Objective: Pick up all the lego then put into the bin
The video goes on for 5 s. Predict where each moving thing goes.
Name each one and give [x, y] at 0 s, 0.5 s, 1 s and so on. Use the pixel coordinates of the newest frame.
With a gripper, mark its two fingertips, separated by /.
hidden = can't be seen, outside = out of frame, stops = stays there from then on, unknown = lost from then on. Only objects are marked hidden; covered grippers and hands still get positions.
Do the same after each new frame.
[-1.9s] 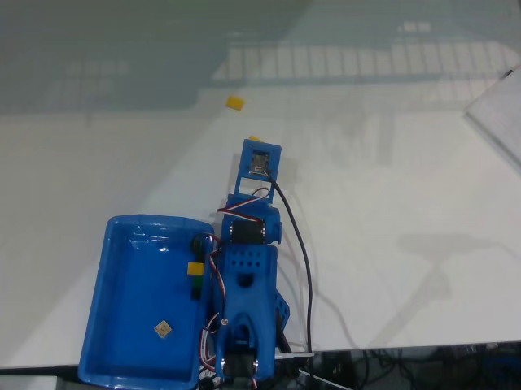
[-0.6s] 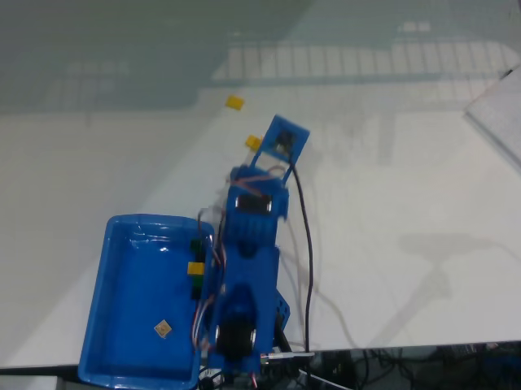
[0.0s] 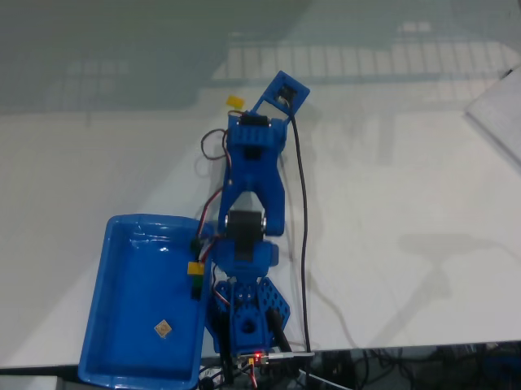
gripper: [260, 147]/[240, 133] [264, 142]/[245, 128] [264, 146]/[245, 133] [263, 146]/[246, 135] [264, 147]/[255, 142] [237, 114]/[227, 108] [126, 197]/[114, 201] [136, 258]/[126, 268] [142, 244]/[109, 273] [209, 111]/[170, 112] [256, 101]/[222, 93]

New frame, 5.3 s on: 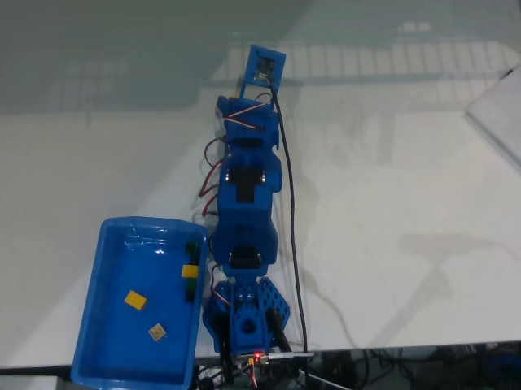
yellow lego brick: hidden hidden hidden hidden hidden hidden [125, 128] hidden hidden [166, 288] [166, 288]
gripper: [257, 102]/[225, 93] [252, 99]/[225, 87] [249, 100]/[228, 94] [248, 101]/[236, 98] [248, 101]/[238, 99] [213, 38]/[202, 35] [117, 142]/[104, 147] [129, 251]/[121, 261] [128, 254]/[109, 277] [125, 212]/[99, 231] [208, 115]/[200, 116]

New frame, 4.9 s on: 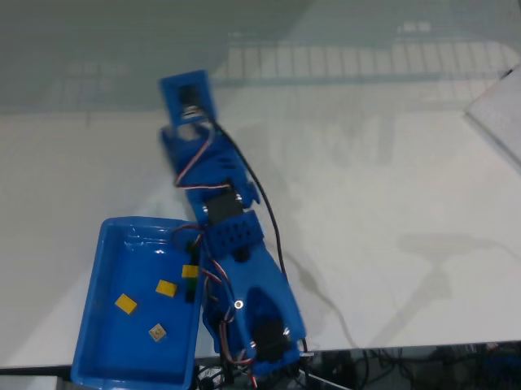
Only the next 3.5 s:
gripper: [189, 120]/[169, 124] [242, 132]/[242, 132] [249, 171]/[249, 171] [249, 206]/[249, 206] [252, 207]/[252, 207] [253, 211]/[253, 211] [253, 214]/[253, 214] [254, 216]/[254, 216]

